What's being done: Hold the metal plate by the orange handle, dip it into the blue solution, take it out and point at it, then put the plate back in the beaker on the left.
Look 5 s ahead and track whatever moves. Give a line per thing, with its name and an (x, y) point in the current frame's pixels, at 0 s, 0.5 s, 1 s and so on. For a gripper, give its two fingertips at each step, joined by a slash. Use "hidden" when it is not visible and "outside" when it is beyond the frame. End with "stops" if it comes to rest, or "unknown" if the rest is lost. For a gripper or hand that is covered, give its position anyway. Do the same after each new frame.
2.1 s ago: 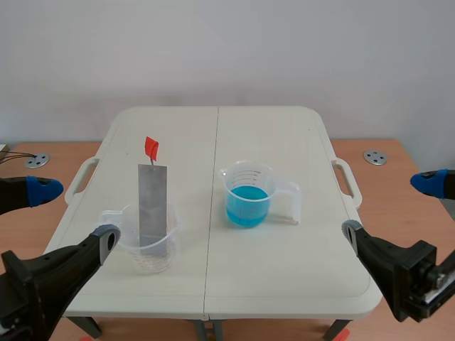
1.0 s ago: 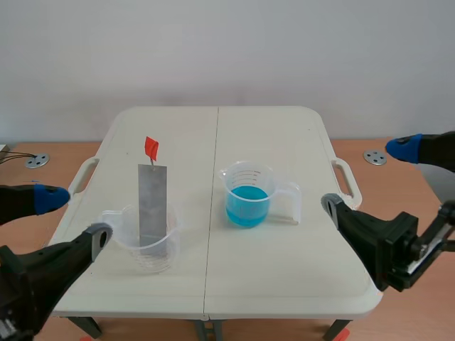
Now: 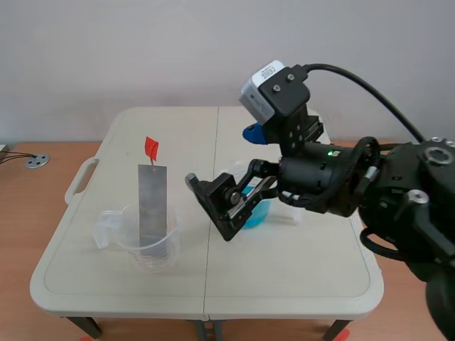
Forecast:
metal plate with orange handle: (153, 206) (153, 206) (153, 206) (153, 206) (151, 206) (145, 207) (137, 211) (133, 207) (130, 178) (150, 139) (221, 100)
robot's right gripper: (195, 178)/(247, 137) (157, 169)/(207, 140) (123, 163)/(175, 134) (103, 173)/(156, 140) (119, 162)/(143, 147) (130, 152)/(130, 152) (104, 168)/(104, 167) (106, 156)/(106, 155) (99, 119)/(100, 119) (124, 60)/(124, 60) (215, 16)/(216, 15)

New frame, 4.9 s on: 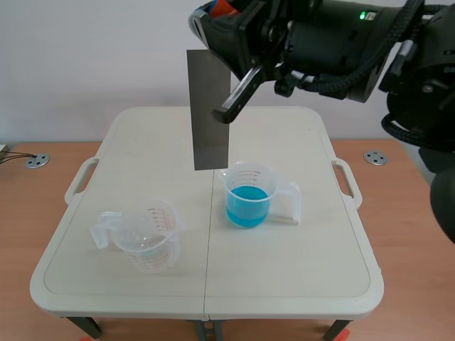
metal plate with orange handle: (210, 102) (262, 92) (269, 95) (275, 98) (273, 99) (271, 100) (270, 101) (270, 101) (272, 100) (267, 100) (264, 113)
robot's left gripper: outside outside (29, 179)/(29, 179) (146, 152)/(146, 152) (189, 155)/(189, 155) (213, 148)/(213, 148) (215, 147)/(215, 147) (215, 147)/(215, 147) (194, 151)/(194, 151) (120, 163)/(120, 163) (31, 241)/(31, 241)
robot's right gripper: (195, 20)/(196, 20) (260, 10)/(261, 9) (268, 13)/(268, 13) (277, 24)/(277, 23) (273, 28)/(273, 28) (273, 28)/(274, 28) (273, 28)/(274, 28) (273, 28)/(274, 28) (273, 28)/(274, 28) (268, 28)/(268, 28) (265, 44)/(265, 44)

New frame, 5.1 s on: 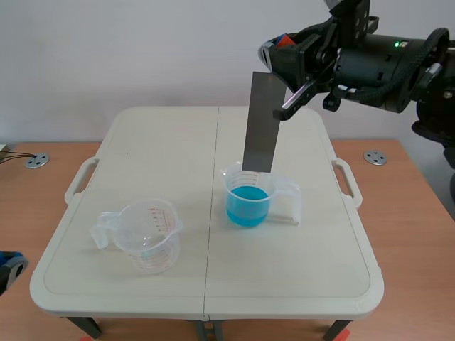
metal plate with orange handle: (264, 116) (256, 134) (252, 152) (257, 171) (255, 177) (255, 177) (255, 177) (255, 177) (255, 177) (256, 171) (258, 148)
robot's left gripper: (18, 260)/(18, 260) (1, 296)/(1, 296) outside stops
robot's right gripper: (266, 50)/(266, 50) (259, 75)/(259, 75) (255, 101)/(255, 101) (253, 126)/(253, 126) (254, 135)/(254, 135) (254, 136)/(254, 136) (254, 136)/(255, 136) (254, 136)/(255, 135) (254, 136)/(255, 135) (254, 132)/(254, 131) (264, 92)/(265, 92)

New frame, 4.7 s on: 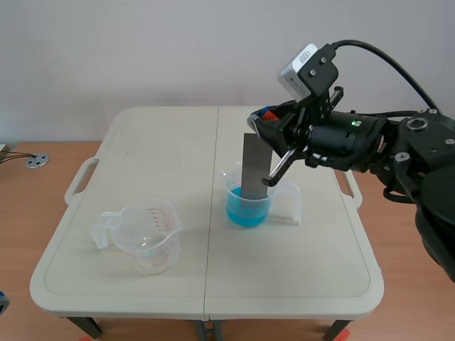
metal plate with orange handle: (257, 166) (259, 136) (261, 114) (260, 97) (257, 91) (256, 92) (257, 92) (258, 92) (259, 92) (258, 92) (254, 94)
robot's left gripper: outside outside (3, 273)/(3, 273) (43, 180)/(43, 180) (116, 147)/(116, 147) (171, 148)/(171, 148) (200, 145)/(200, 145) (204, 146)/(204, 146) (203, 146)/(203, 146) (149, 146)/(149, 146) (75, 196)/(75, 196)
robot's right gripper: (253, 118)/(254, 118) (264, 75)/(264, 75) (262, 51)/(262, 51) (259, 26)/(259, 25) (258, 17)/(258, 16) stops

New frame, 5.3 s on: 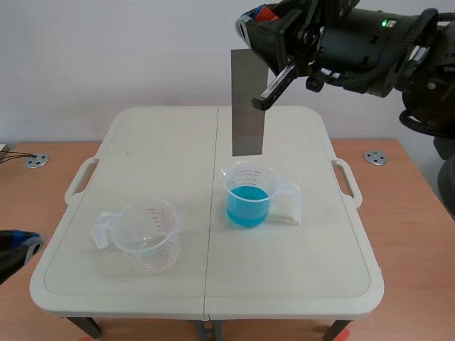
metal plate with orange handle: (249, 97) (210, 112) (171, 126) (135, 138) (115, 147) (107, 150) (114, 158) (125, 170) (137, 191) (144, 201) (148, 205)
robot's left gripper: (34, 242)/(34, 242) outside outside outside outside outside outside outside outside outside outside
robot's right gripper: (243, 23)/(243, 23) (207, 33)/(207, 33) (154, 50)/(154, 50) (103, 59)/(104, 59) (76, 69)/(77, 69) (77, 69)/(77, 69) (81, 75)/(81, 74) (94, 103)/(95, 103) (109, 132)/(109, 132) (124, 163)/(124, 163) (127, 170)/(128, 169)

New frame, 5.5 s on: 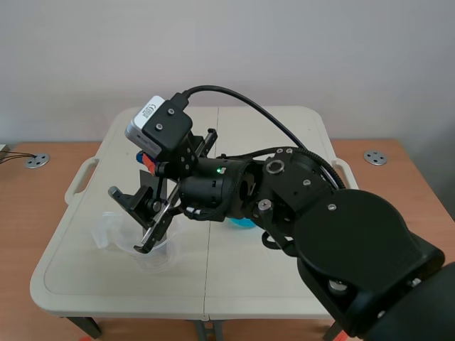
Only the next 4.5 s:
metal plate with orange handle: (152, 208) (160, 204) stops
robot's left gripper: outside outside outside outside/(32, 289) (9, 165)/(58, 213) (31, 101)/(83, 151) (70, 83)/(120, 141) (79, 94)/(128, 152) (80, 98)/(128, 155) (80, 98)/(128, 155)
robot's right gripper: (117, 188)/(141, 159) (108, 191)/(156, 140) (125, 170)/(174, 126) (154, 131)/(210, 81) (226, 166)/(277, 118) (275, 175)/(324, 130) (315, 176)/(365, 128) (322, 185)/(372, 138) stops

